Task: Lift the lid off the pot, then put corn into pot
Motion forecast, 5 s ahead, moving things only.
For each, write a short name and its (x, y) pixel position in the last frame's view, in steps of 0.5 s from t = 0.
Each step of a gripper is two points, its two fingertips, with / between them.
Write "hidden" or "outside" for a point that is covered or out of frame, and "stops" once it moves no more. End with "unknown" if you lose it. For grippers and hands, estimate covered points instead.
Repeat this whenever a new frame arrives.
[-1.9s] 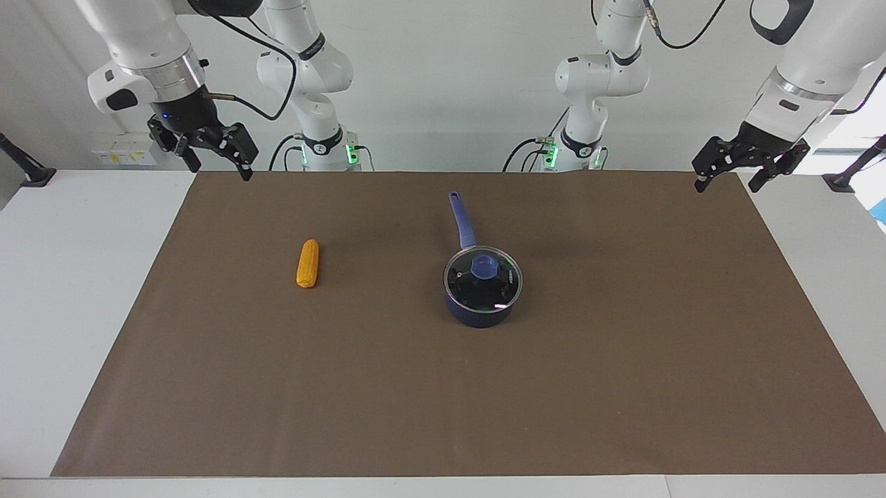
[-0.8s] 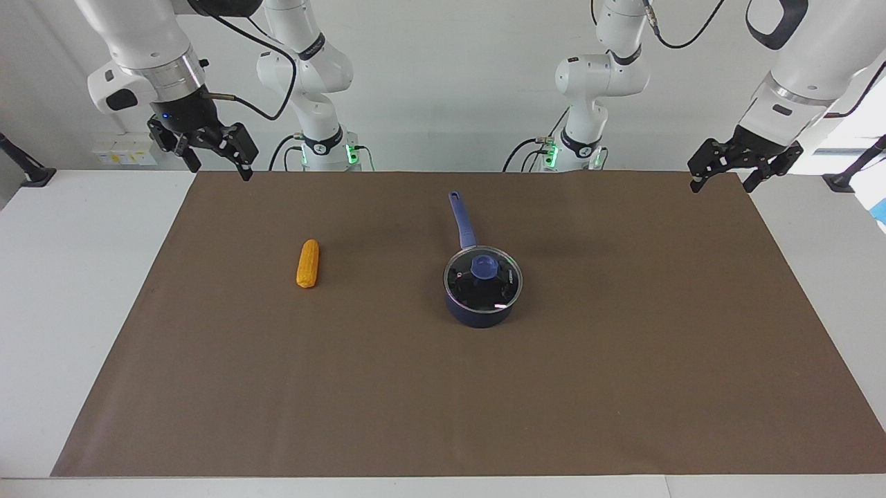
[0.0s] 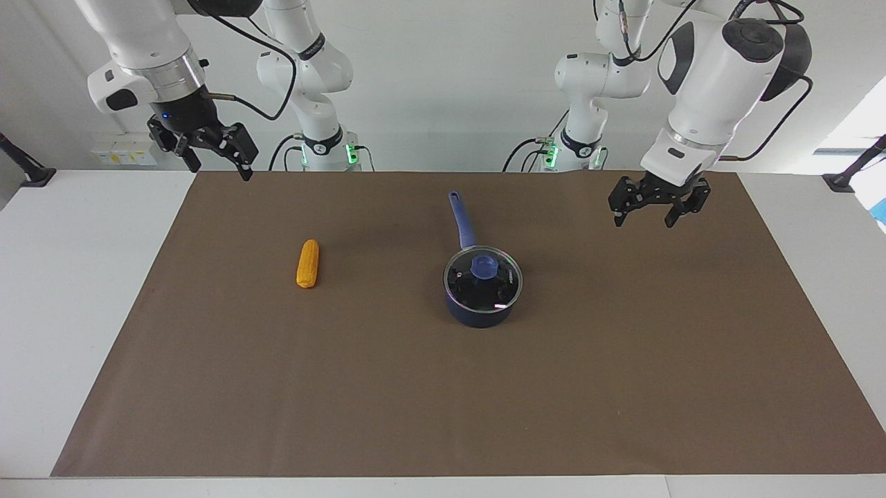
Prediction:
glass lid with blue knob: (483, 278) (483, 278) (483, 278) (483, 278) (483, 278) (483, 278) (483, 278) (483, 278) (485, 276) (493, 272) (534, 281)
robot's left gripper: (623, 223)/(669, 223) (570, 237)/(615, 238) (520, 255)/(563, 255) (484, 266)/(524, 266) (465, 266)/(506, 266) (466, 271)/(506, 270) (466, 273)/(507, 272) (469, 277)/(505, 276) (477, 277)/(500, 276) (485, 271)/(509, 270) (526, 281)/(550, 278)
robot's right gripper: (198, 168)/(246, 176) (198, 168)/(246, 176) (198, 168)/(246, 176) (198, 168)/(246, 176) (196, 168)/(244, 176) (197, 184)/(246, 188) (244, 254)/(289, 252) (276, 269)/(316, 267) (288, 270)/(325, 268) (294, 269)/(326, 267) (303, 272)/(317, 271)

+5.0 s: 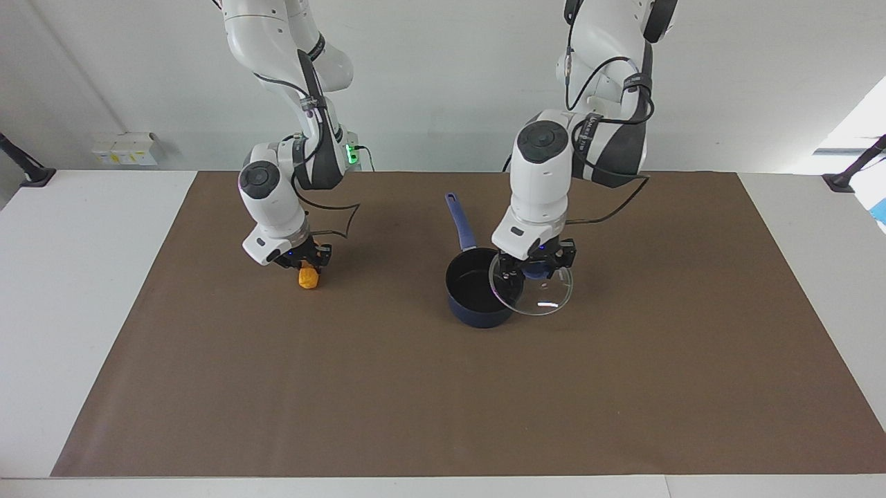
glass lid with blue knob: (532, 281) (595, 285) (650, 288) (679, 286) stops
yellow corn cob: (309, 264) (310, 262) (373, 258) (448, 264) (477, 275) (480, 283) (478, 290) stops
robot's left gripper: (523, 280)/(547, 278) (588, 285)/(613, 283) (648, 290)/(674, 290) (676, 287)/(700, 287) (671, 287)/(694, 287) (666, 286)/(703, 286) (670, 288)/(711, 287) (659, 287)/(702, 286) (672, 255)/(718, 254) (672, 222)/(719, 221) (674, 203)/(722, 202)
robot's right gripper: (303, 271)/(317, 271) (301, 266)/(317, 267) (364, 261)/(381, 262) (447, 270)/(464, 272) (473, 280)/(489, 282) (473, 288)/(489, 291) (466, 288)/(493, 291) (448, 278)/(488, 283) (358, 247)/(405, 253) (289, 198)/(339, 205) (224, 141)/(276, 147)

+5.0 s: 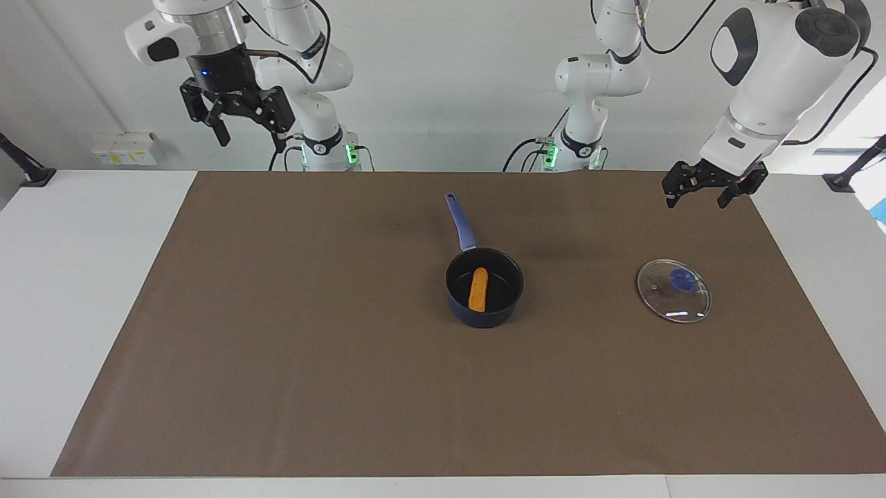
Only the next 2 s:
robot's left gripper: (674, 204)/(722, 203) (677, 186)/(726, 185) (678, 176)/(727, 176) stops
robot's right gripper: (228, 143)/(279, 149) (200, 137)/(251, 143) (211, 150)/(260, 154) (213, 145)/(264, 146) (211, 144)/(261, 145)

